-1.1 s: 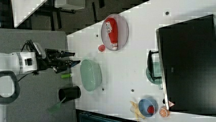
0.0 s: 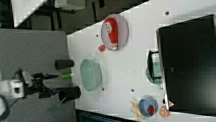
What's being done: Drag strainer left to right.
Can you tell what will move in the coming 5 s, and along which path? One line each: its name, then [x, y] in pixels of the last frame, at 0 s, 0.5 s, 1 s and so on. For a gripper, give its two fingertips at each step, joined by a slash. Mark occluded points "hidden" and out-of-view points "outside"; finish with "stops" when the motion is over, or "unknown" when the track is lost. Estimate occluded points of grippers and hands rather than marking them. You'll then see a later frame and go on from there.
green oval strainer: [91, 75] [91, 75] [91, 75] [92, 75] [93, 75] [96, 73] [100, 71] [105, 70] [112, 71] [121, 71] [127, 71]
black robot gripper: [58, 76]/[63, 89] [70, 79]/[70, 92] [78, 77]/[78, 90] [86, 73]/[87, 86] [93, 69]/[95, 82] [98, 66]/[100, 80] [103, 64]/[104, 79] [109, 63]/[110, 79] [118, 63]/[119, 79] [130, 62]/[131, 78] [135, 63]/[136, 78]

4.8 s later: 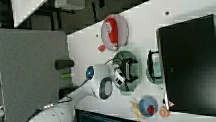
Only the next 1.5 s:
black robot gripper: [138, 62]/[138, 78] [130, 64]/[133, 79] [106, 69]/[110, 85] [70, 76]/[73, 96]

